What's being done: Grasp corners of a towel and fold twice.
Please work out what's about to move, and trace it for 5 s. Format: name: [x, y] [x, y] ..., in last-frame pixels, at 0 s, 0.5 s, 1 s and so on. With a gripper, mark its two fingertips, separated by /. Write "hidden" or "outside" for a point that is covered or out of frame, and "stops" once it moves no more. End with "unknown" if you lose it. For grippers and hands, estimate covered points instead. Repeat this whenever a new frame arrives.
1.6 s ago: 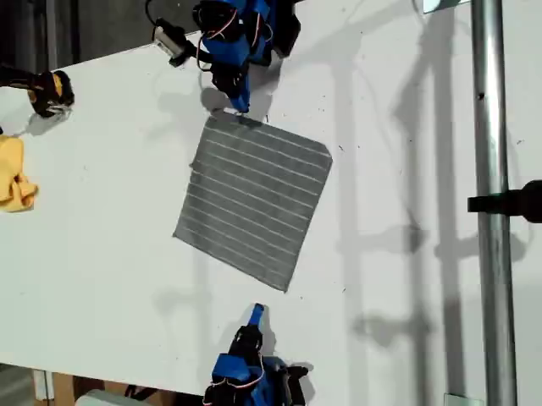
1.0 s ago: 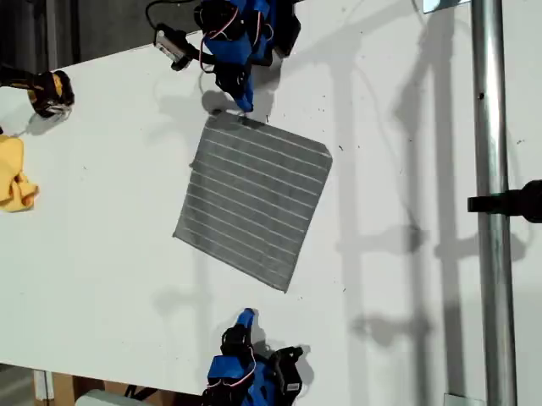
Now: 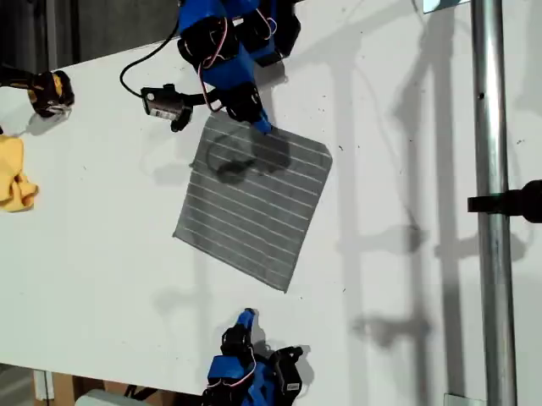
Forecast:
robot's left gripper: [251, 309]/[251, 309] [251, 309]/[251, 309] [251, 309]/[251, 309] [251, 309]/[251, 309] [251, 309]/[251, 309] [251, 309]/[251, 309] [251, 309]/[251, 309] [251, 308]/[251, 308] [246, 313]/[246, 313] [244, 290]/[244, 290] [253, 277]/[256, 273]
robot's right gripper: [263, 126]/[263, 126] [276, 144]/[276, 144] [282, 144]/[289, 156] [287, 142]/[301, 164] [302, 142]/[314, 164] [305, 143]/[315, 164] [312, 145]/[318, 159] [313, 146]/[313, 146] stops

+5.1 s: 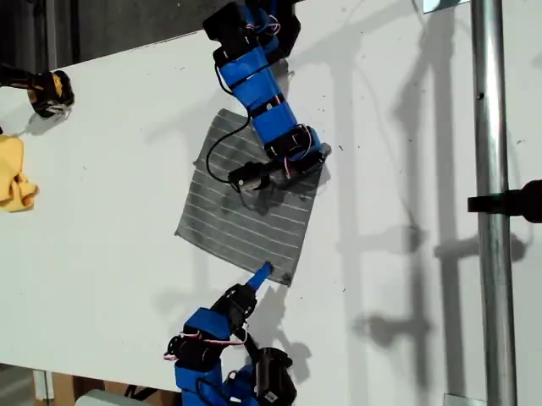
grey striped towel: [253, 195] [253, 195] [252, 195] [251, 195] [249, 195] [254, 196] [251, 197] [238, 195] [224, 187] [212, 179] [217, 182]
robot's left gripper: [254, 277]/[266, 267] [263, 279]/[278, 268] [273, 276]/[285, 265] [280, 276]/[291, 266] [278, 276]/[278, 276] [271, 275]/[272, 275] [262, 280]/[262, 279] [216, 262]/[216, 262] [188, 246]/[188, 246] [174, 238]/[175, 238] [191, 244]/[191, 244]
robot's right gripper: [313, 147]/[313, 148] [312, 147]/[312, 147] [311, 147]/[311, 148] [310, 147]/[310, 147] [307, 147]/[308, 147] [311, 149]/[311, 150] [303, 152]/[303, 152] [254, 137]/[254, 137] [217, 124]/[217, 124] [196, 112]/[196, 113] [230, 115]/[230, 116]

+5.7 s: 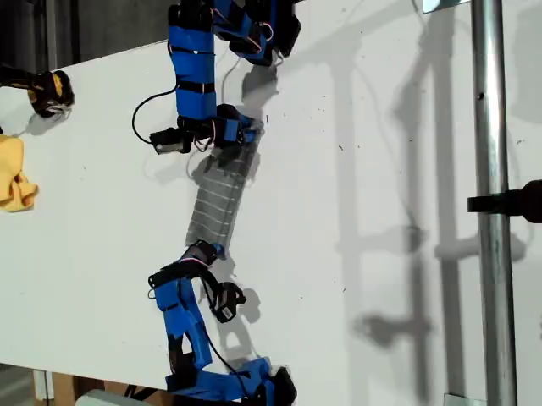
grey striped towel: [224, 185] [226, 186] [226, 186] [226, 186] [226, 186] [226, 186] [224, 190] [221, 197] [223, 197] [235, 154] [235, 164]
robot's left gripper: [214, 250]/[215, 250] [208, 257]/[215, 249] [188, 270]/[199, 251] [210, 305]/[216, 292] [245, 298]/[247, 294] [249, 298]/[252, 294] stops
robot's right gripper: [249, 118]/[249, 119] [245, 111]/[247, 122] [221, 97]/[221, 126] [242, 77]/[233, 102] [258, 77]/[249, 104] [250, 91]/[241, 118] [249, 106]/[243, 132] [242, 128]/[238, 147] [241, 139]/[241, 140] [241, 96]/[241, 97] [228, 117]/[228, 117]

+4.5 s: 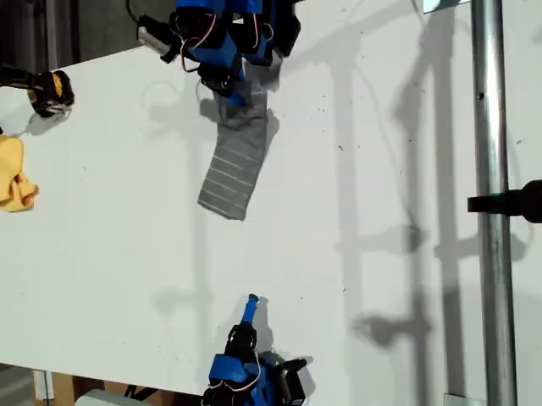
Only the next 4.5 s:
grey striped towel: [236, 151] [235, 165] [231, 174] [228, 183] [226, 188] stops
robot's left gripper: [251, 301]/[254, 297] [251, 301]/[254, 297] [250, 302]/[253, 297] [250, 302]/[253, 297] [251, 302]/[253, 297] [251, 302]/[253, 297] [251, 303]/[253, 299] [255, 299]/[255, 299] [263, 309]/[263, 308] [263, 309]/[263, 308]
robot's right gripper: [242, 94]/[242, 95] [226, 120]/[226, 121] [213, 161]/[213, 162] [218, 185]/[218, 185] [221, 198]/[220, 205] [187, 209]/[181, 234] [191, 146]/[189, 151] [257, 103]/[257, 103] [255, 104]/[254, 108] [255, 104]/[254, 107]

